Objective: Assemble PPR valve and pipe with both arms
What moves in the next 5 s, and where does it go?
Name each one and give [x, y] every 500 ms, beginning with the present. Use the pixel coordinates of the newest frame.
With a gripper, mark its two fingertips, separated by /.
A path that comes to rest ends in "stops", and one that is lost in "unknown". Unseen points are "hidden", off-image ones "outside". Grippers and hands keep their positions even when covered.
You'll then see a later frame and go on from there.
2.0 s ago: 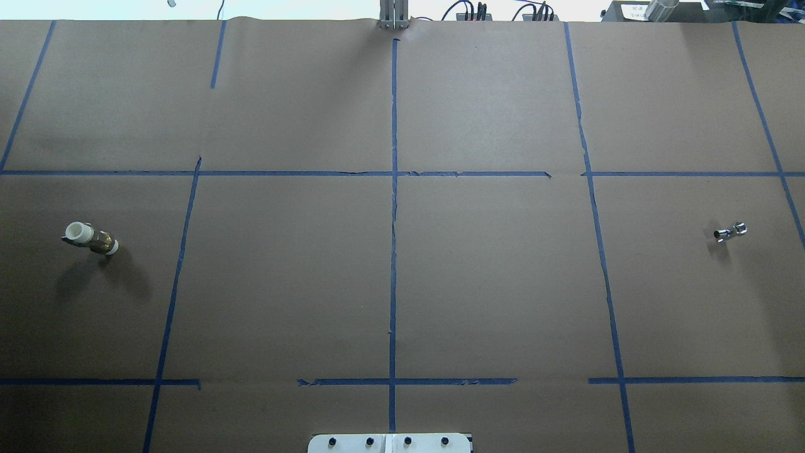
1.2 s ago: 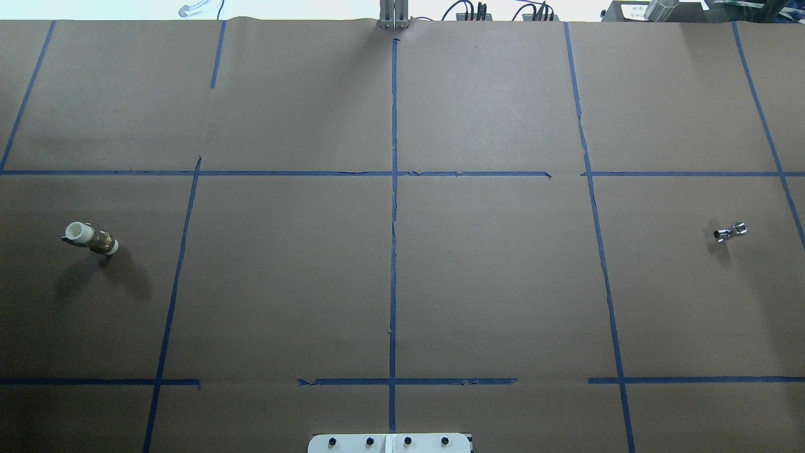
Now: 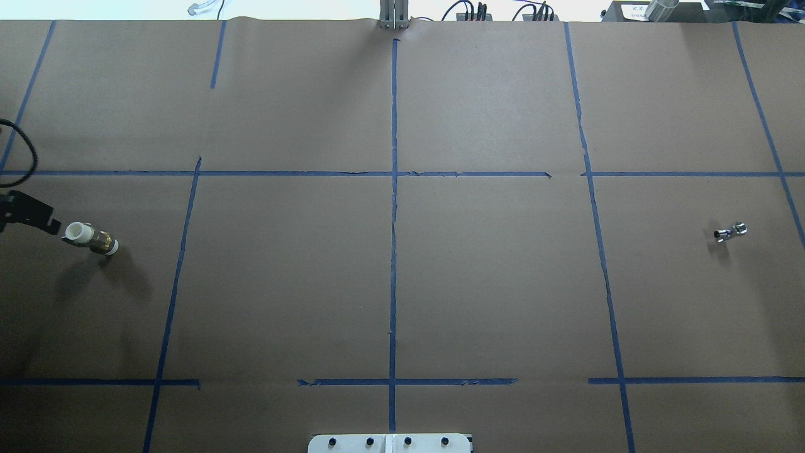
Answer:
white and brass PPR valve: [91, 238] [91, 238] [91, 238] [92, 237] [127, 234] [236, 235] [326, 234] [357, 230] [387, 226] stops
robot's left gripper: [4, 227]/[54, 229] [42, 227]/[91, 232] [54, 230]/[99, 234] [70, 233]/[92, 235] [103, 218]/[121, 219] [264, 228]/[283, 226] [372, 218]/[391, 216] [384, 212]/[402, 210] [382, 220]/[400, 217] [383, 222]/[401, 220] [375, 220]/[418, 215]

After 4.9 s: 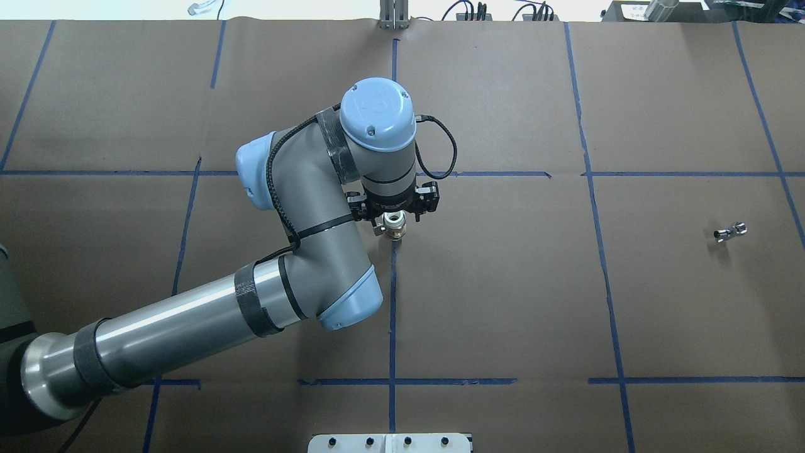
small chrome pipe fitting: [729, 232] [729, 232] [729, 232] [729, 232] [729, 232] [729, 232] [729, 232] [729, 232] [720, 227] [702, 219] [684, 210]
robot's left gripper: [375, 221]/[414, 216] [361, 223]/[408, 216] [348, 227]/[396, 220] [348, 227]/[396, 220] [347, 228]/[395, 220] [346, 226]/[395, 219] [342, 227]/[391, 219] [342, 226]/[391, 219] [340, 225]/[389, 217] [340, 224]/[389, 217] [326, 230]/[375, 222]
robot's right gripper: outside outside [777, 232]/outside [720, 229]/[759, 216] [721, 237]/[752, 214] [732, 247]/[755, 218] [732, 246]/[750, 217] [731, 247]/[748, 220] [731, 243]/[741, 226] [727, 237]/[733, 227] [687, 216]/[696, 208]

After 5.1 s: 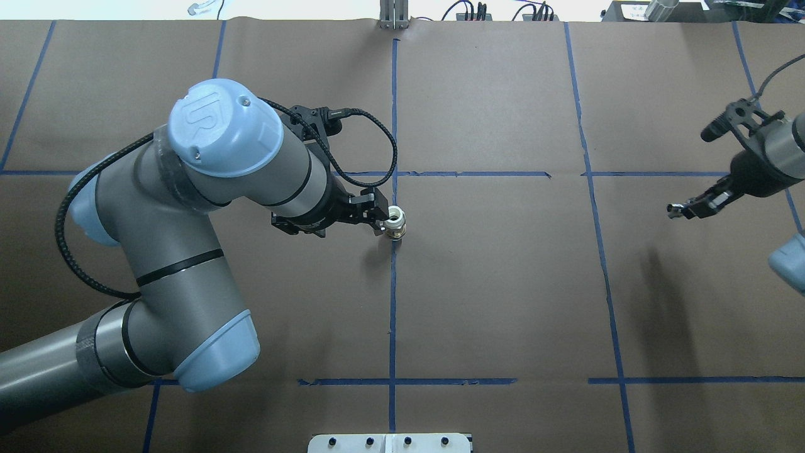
small chrome pipe fitting: [682, 209] [557, 211] [462, 221] [406, 222] [386, 214] [385, 212] [388, 210] stops
robot's left gripper: [321, 232]/[370, 225] [287, 244]/[336, 237] [257, 251]/[304, 248] [239, 258]/[285, 256] [238, 259]/[285, 257] [238, 259]/[285, 257] [239, 259]/[286, 256] [240, 259]/[287, 256] [240, 259]/[287, 256] [239, 258]/[287, 256] [225, 255]/[272, 255]
robot's right gripper: [672, 214]/[682, 206] [554, 214]/[568, 212] [453, 229]/[471, 229] [394, 221]/[411, 226] [376, 212]/[392, 219] [377, 210]/[393, 217] [381, 206]/[397, 212] [383, 207]/[399, 213] [383, 207]/[403, 214] [366, 196]/[408, 212] [418, 172]/[468, 194]

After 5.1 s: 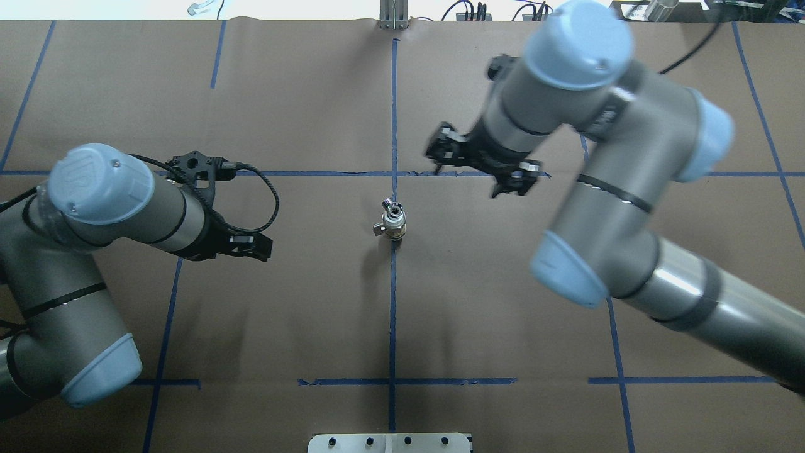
robot's left gripper: [217, 253]/[264, 255] [150, 238]/[197, 249] [43, 201]/[90, 214] outside outside outside outside outside outside outside outside
robot's right gripper: [439, 173]/[490, 194] [605, 165]/[659, 171] [744, 162]/[795, 158] outside outside outside outside stops

